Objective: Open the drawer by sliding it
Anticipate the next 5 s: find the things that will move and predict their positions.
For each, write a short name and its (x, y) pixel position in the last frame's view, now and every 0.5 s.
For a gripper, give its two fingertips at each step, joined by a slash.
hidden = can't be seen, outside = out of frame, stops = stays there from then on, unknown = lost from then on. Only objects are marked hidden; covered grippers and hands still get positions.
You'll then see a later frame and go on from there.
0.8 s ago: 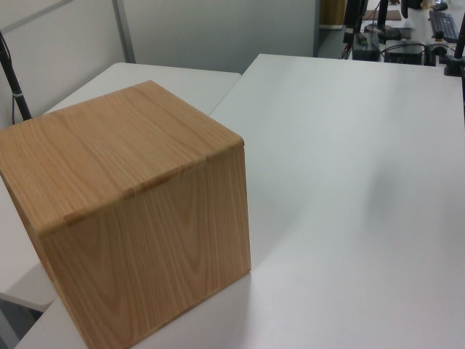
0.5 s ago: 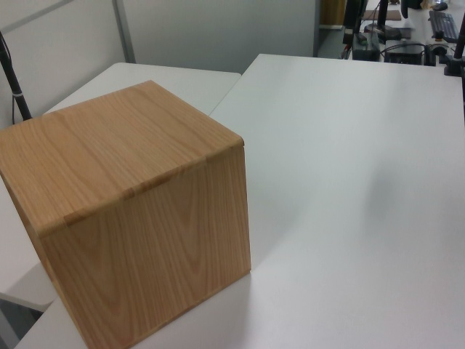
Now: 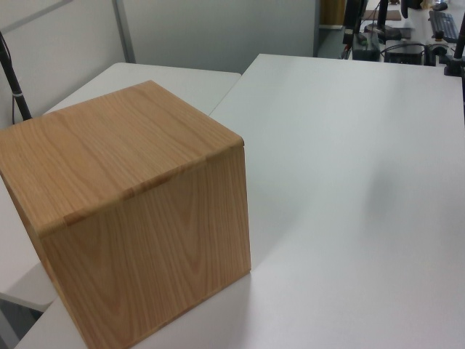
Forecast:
gripper: (354, 34)/(347, 45) (354, 36)/(347, 46) (353, 39)/(347, 49) (349, 53)/(344, 60) (294, 78)/(274, 67) (244, 119)/(226, 109) (216, 134)/(200, 125) (209, 141)/(195, 132) (202, 137)/(197, 135) (202, 137)/(198, 134) (206, 134)/(201, 132)

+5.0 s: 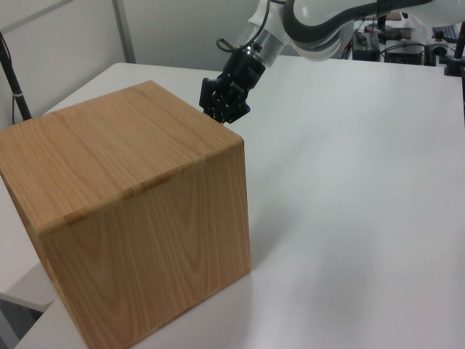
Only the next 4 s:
wooden drawer: (155, 156) (172, 150) (191, 142) (209, 134) (225, 127) (236, 123) stops
gripper: (206, 134)/(201, 132) (219, 126)/(215, 124) (234, 119)/(230, 117) (251, 111)/(247, 110) (261, 104)/(258, 103) (272, 97)/(269, 96) (285, 77)/(269, 70) (325, 51)/(306, 56) (342, 37)/(331, 51)

